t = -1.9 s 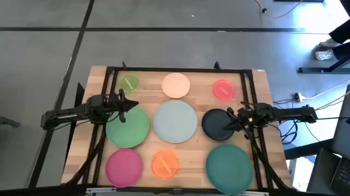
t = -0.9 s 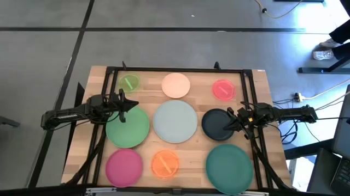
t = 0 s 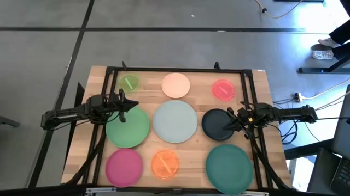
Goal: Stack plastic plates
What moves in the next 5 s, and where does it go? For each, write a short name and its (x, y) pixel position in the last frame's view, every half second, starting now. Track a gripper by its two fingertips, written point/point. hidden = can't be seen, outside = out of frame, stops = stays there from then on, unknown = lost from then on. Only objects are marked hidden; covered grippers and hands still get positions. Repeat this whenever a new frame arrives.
robot's left gripper: (139, 103)/(139, 103) (139, 103)/(139, 103) (139, 103)/(139, 103) (138, 101)/(138, 101) (136, 101)/(136, 101) (139, 107)/(139, 107) (139, 114)/(139, 114) (139, 114)/(139, 114) (139, 112)/(139, 112) stops
robot's right gripper: (223, 130)/(223, 130) (223, 130)/(223, 129) (223, 130)/(223, 129) (220, 121)/(220, 121) (220, 117)/(220, 117) (217, 115)/(217, 115) (209, 124)/(209, 124) (207, 143)/(207, 143) (214, 147)/(214, 141) (215, 150)/(214, 144) (216, 150)/(216, 148)

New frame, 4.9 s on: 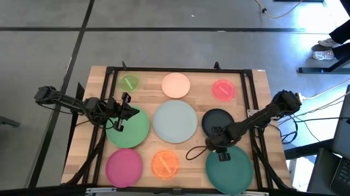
large teal plate: (229, 169) (218, 165) (208, 160) (191, 142) (176, 121) stops
robot's left gripper: (139, 111)/(139, 111) (139, 111)/(139, 111) (139, 111)/(139, 111) (140, 110)/(140, 110) (140, 110)/(140, 110) (140, 110)/(140, 110) (140, 109)/(140, 109) (140, 109)/(140, 109) (140, 107)/(140, 107) (149, 105)/(149, 110) (148, 117)/(150, 120)
robot's right gripper: (216, 150)/(215, 147) (217, 151)/(217, 150) (210, 146)/(210, 146) (192, 116)/(192, 116) (182, 99)/(182, 99) (181, 104)/(181, 104) (181, 103)/(181, 103) (181, 102)/(181, 102) (183, 104)/(184, 99) (189, 122)/(188, 116) (187, 121)/(186, 115)

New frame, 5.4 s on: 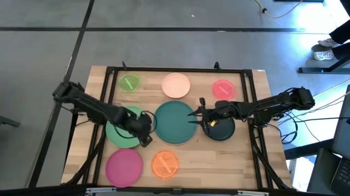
large light green plate: (127, 127) (127, 127) (127, 127) (139, 123) (154, 118) (169, 114) (168, 115) (170, 117) (175, 121) stops
robot's left gripper: (145, 134)/(147, 137) (145, 136)/(147, 138) (145, 134)/(147, 137) (145, 134)/(145, 134) (144, 124)/(144, 124) (172, 134)/(172, 134) (170, 134)/(170, 135) (172, 136)/(172, 137) (171, 140)/(171, 140) (171, 138)/(171, 141) (173, 137)/(173, 141)

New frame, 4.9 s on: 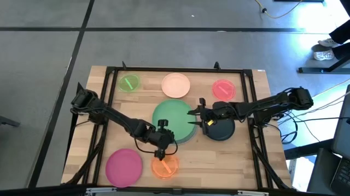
dark navy plate: (218, 125) (218, 125) (218, 125) (218, 125) (218, 124) (214, 120) (200, 113) (179, 117) (174, 118) stops
robot's left gripper: (172, 137)/(171, 142) (172, 138)/(172, 142) (166, 138)/(165, 142) (166, 137)/(166, 142) (166, 137)/(166, 141) (167, 134)/(166, 138) (167, 133)/(166, 137) (157, 136)/(157, 141) (156, 135)/(155, 140) (156, 135)/(155, 140) (156, 139)/(155, 144)
robot's right gripper: (188, 122)/(188, 114) (199, 126)/(199, 119) (207, 141)/(207, 134) (216, 143)/(217, 136) (216, 140)/(216, 137) (217, 136)/(217, 135) (204, 128)/(204, 128) (184, 133)/(184, 132) (179, 133)/(179, 133) (179, 136)/(179, 132) (184, 145)/(183, 140)

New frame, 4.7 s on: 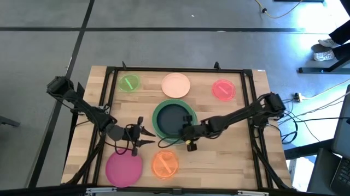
magenta plate: (124, 168) (124, 168) (124, 168) (124, 167) (125, 166) (125, 166) (125, 166) (133, 161) (144, 150) (165, 120) (173, 116)
robot's left gripper: (156, 136)/(155, 141) (147, 140)/(147, 144) (137, 147)/(137, 151) (131, 149)/(131, 153) (131, 147)/(131, 151) (129, 143)/(129, 146) (128, 147)/(128, 150) (128, 150)/(128, 150) (140, 133)/(140, 133) (153, 107)/(154, 108) (163, 105)/(163, 106)
robot's right gripper: (180, 137)/(179, 133) (187, 146)/(185, 141) (194, 145)/(192, 140) (196, 145)/(193, 140) (196, 145)/(193, 140) (194, 146)/(192, 141) (194, 145)/(191, 140) (193, 146)/(191, 140) (195, 148)/(192, 143) (195, 147)/(192, 142) (193, 144)/(191, 139)

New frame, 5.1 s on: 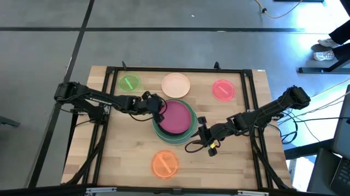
large teal plate: (175, 121) (175, 121) (175, 121) (175, 121) (175, 122) (175, 124) (175, 124) (175, 125) (175, 126) (176, 129) (177, 131)
large light green plate: (174, 120) (174, 120) (174, 120) (174, 120) (174, 120) (174, 122) (174, 123) (174, 123) (174, 125) (175, 127) (176, 130)
dark navy plate: (173, 120) (173, 120) (173, 120) (173, 120) (173, 121) (173, 122) (173, 123) (173, 123) (175, 126) (177, 131) (179, 136)
magenta plate: (174, 117) (173, 119) (173, 119) (173, 119) (173, 120) (173, 121) (173, 122) (173, 122) (175, 126) (177, 131) (179, 136)
small pale peach plate: (176, 85) (176, 85) (176, 85) (177, 85) (175, 89) (176, 84) (175, 94) (172, 109) (173, 119) (176, 127) (179, 136)
large pale blue plate: (176, 124) (176, 124) (176, 124) (176, 124) (176, 124) (176, 126) (176, 127) (176, 127) (176, 128) (176, 131) (177, 133)
robot's left gripper: (163, 105)/(164, 106) (164, 94)/(165, 97) (159, 82)/(162, 84) (163, 82)/(165, 84) (165, 83)/(166, 83) (167, 77)/(168, 77) (169, 76)/(169, 76) (168, 95)/(169, 96) (169, 104)/(170, 104) (168, 113)/(169, 116) (165, 120)/(165, 125)
robot's right gripper: (192, 143)/(191, 137) (191, 140)/(191, 135) (192, 139)/(192, 134) (192, 136)/(192, 131) (192, 137)/(193, 132) (193, 136)/(193, 132) (193, 136)/(194, 131) (195, 136)/(195, 131) (195, 136)/(195, 131) (196, 132)/(197, 127) (204, 119)/(205, 114)

